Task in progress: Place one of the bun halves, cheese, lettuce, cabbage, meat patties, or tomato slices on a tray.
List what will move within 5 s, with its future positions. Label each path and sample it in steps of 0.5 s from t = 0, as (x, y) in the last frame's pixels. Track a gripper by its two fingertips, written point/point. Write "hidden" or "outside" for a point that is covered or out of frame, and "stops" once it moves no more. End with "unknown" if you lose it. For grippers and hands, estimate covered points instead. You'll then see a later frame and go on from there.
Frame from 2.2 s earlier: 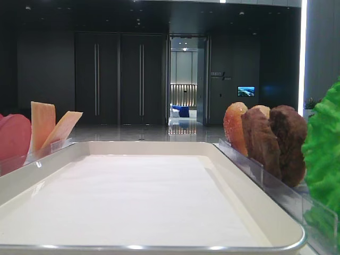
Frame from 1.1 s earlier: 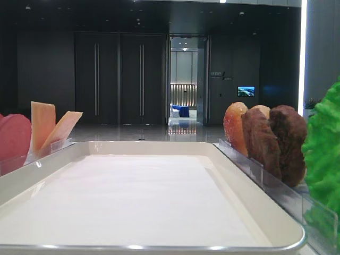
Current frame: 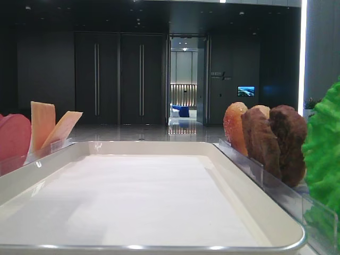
toasted bun half: hidden hidden hidden hidden hidden hidden (116, 37) (136, 55) (150, 119) (148, 147) (144, 151)
black robot gripper: outside outside outside outside outside outside (96, 29)/(117, 22) (117, 50)/(136, 40) (133, 116)/(150, 107) (129, 146)/(149, 136) (118, 154)/(149, 139)

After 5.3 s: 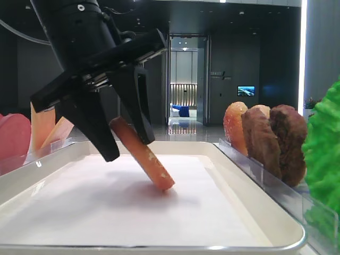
toasted bun half: (142, 154) (130, 174) (127, 186) stops
black robot gripper: (112, 158)/(148, 141) (73, 127)/(112, 112) (43, 79)/(86, 63) outside outside outside outside outside outside outside outside

